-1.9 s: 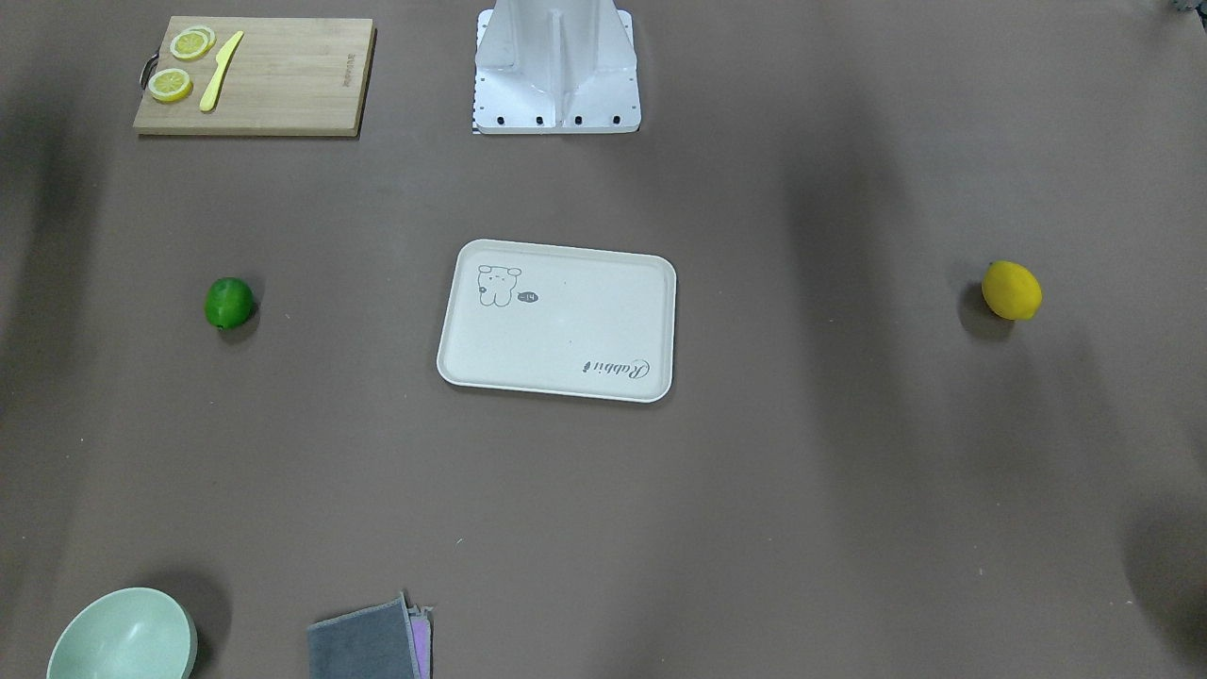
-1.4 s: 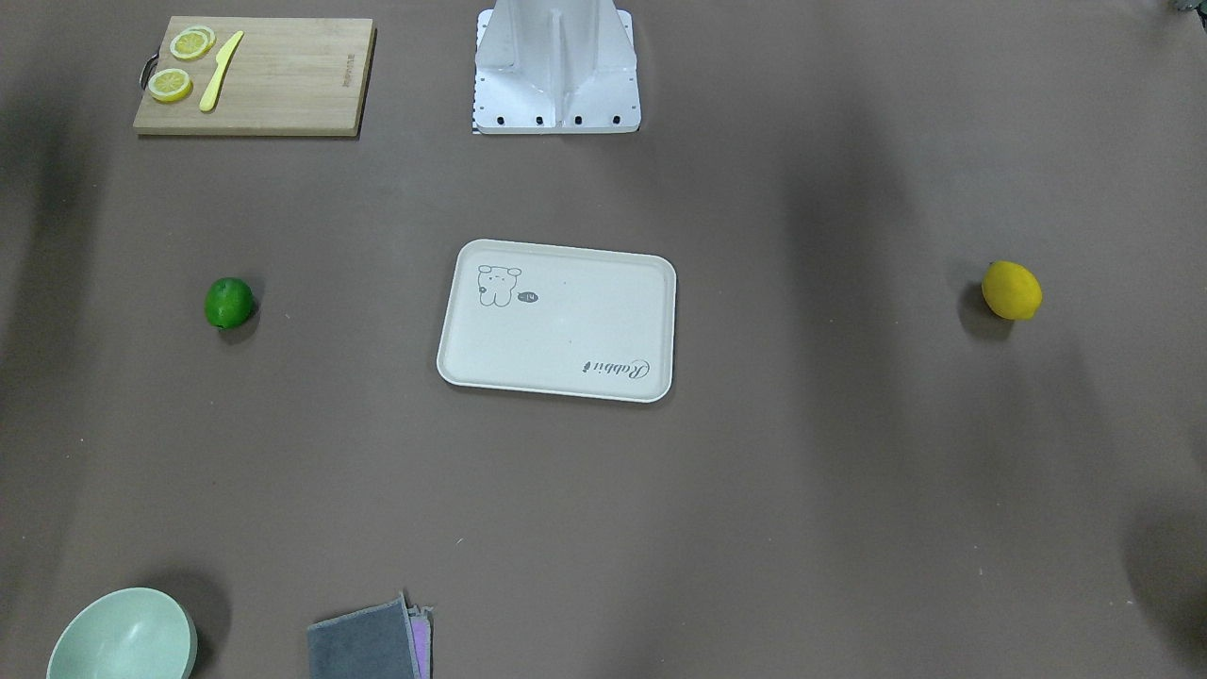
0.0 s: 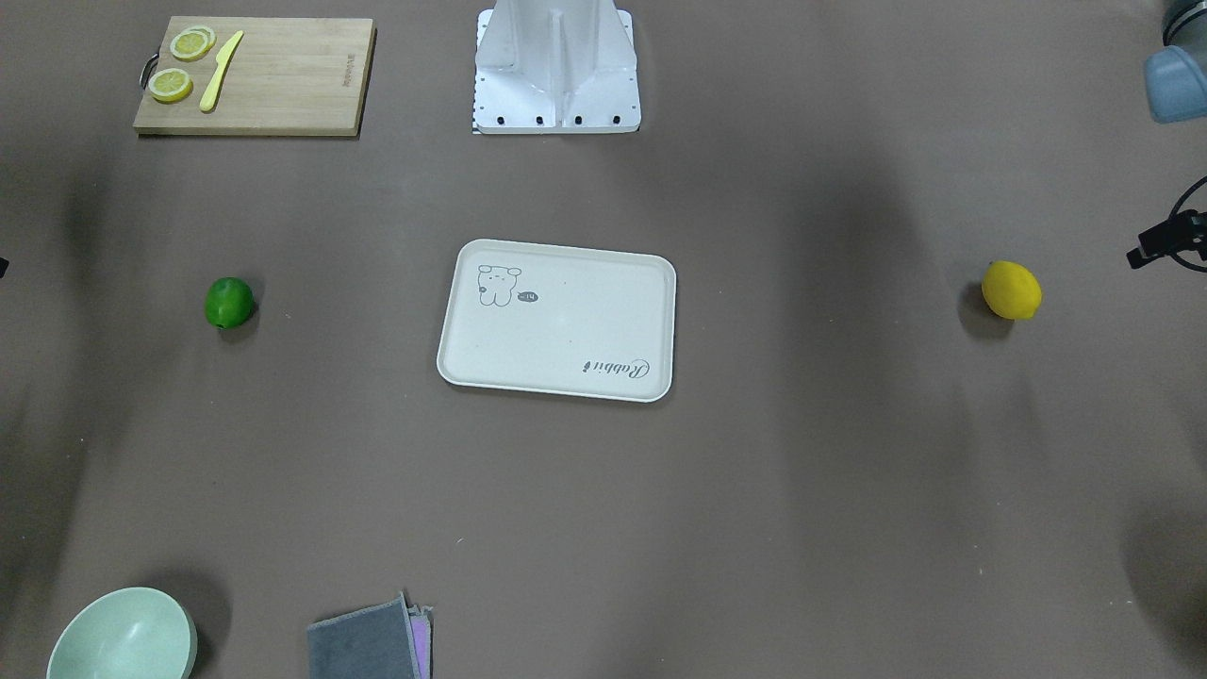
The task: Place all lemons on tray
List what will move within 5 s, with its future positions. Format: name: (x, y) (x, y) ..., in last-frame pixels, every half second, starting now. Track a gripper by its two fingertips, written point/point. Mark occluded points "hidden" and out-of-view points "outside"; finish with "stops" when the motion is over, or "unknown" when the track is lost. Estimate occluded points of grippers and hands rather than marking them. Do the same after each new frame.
green lime: (228, 304) (228, 304) (228, 304) (228, 304) (228, 304) (227, 303) (248, 297) (270, 290) (299, 287) (387, 307) (463, 324)
yellow lemon: (1011, 290) (1011, 290) (1011, 290) (1011, 290) (1011, 290) (1011, 292) (1007, 307) (1004, 322) (989, 338) (886, 352) (784, 358)
robot's left gripper: (1199, 254)/(1135, 261) (1109, 261)/(1052, 270) (1072, 273)/(1016, 283) (1050, 285)/(996, 295) (1030, 293)/(982, 302) (1017, 296)/(981, 302) (1002, 288)/(967, 293) (1019, 318)/(979, 324) (1000, 355)/(953, 363) (911, 376)/(861, 387) (801, 357)/(752, 373)
robot's right gripper: outside (99, 286)/(32, 276) (202, 285)/(133, 284) (240, 292)/(173, 295) (251, 302)/(186, 306) (247, 308)/(207, 311) (251, 309)/(214, 311) (266, 291)/(230, 294) (342, 287)/(306, 291) (424, 303)/(387, 306) (490, 320)/(453, 324)

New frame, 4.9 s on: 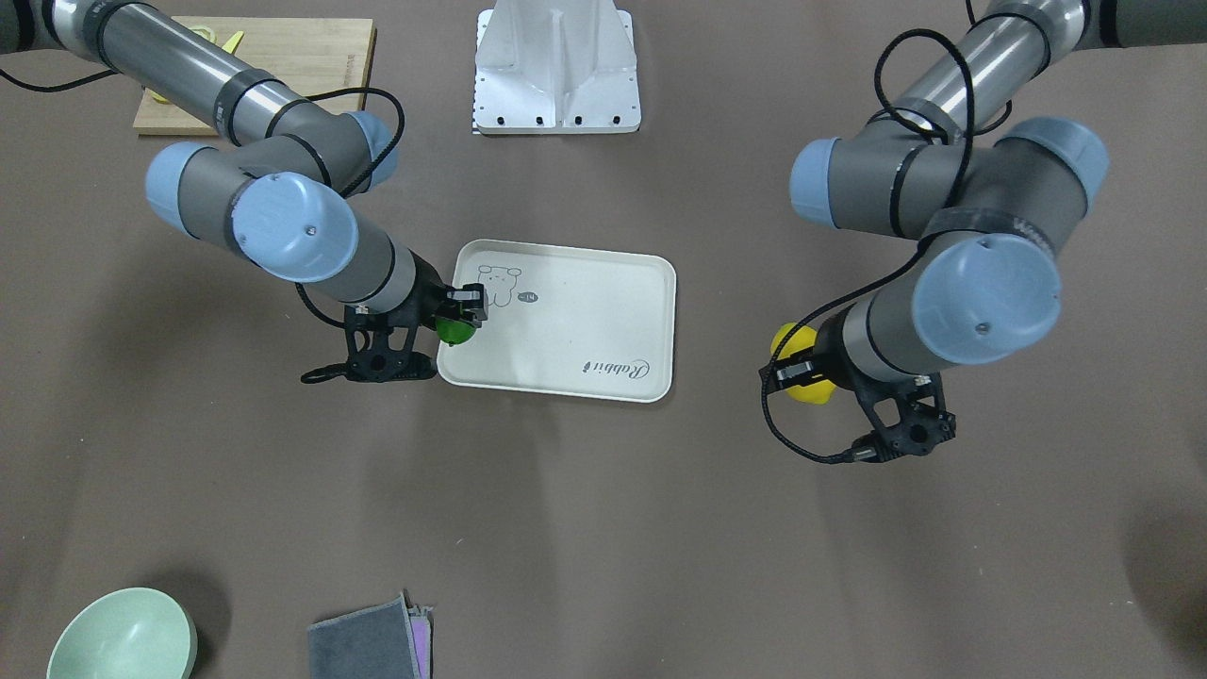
green lime: (455, 323) (493, 331) (526, 334) stops
yellow lemon: (805, 364) (708, 336) (654, 315) (641, 309) stops
robot's left gripper: (823, 361)/(774, 376) (730, 336)/(682, 353) (672, 311)/(626, 324) (643, 301)/(601, 313) (652, 305)/(610, 316) (664, 300)/(604, 316) (731, 312)/(668, 330) (951, 311)/(884, 323) (1151, 300)/(1084, 306) outside/(1176, 281) outside/(1184, 213)
robot's right gripper: (477, 319)/(440, 322) (513, 320)/(475, 324) (497, 334)/(430, 339) (422, 351)/(358, 355) (380, 358)/(317, 362) (307, 334)/(246, 342) (220, 297)/(160, 305) (113, 290)/(51, 302) (18, 284)/outside outside outside

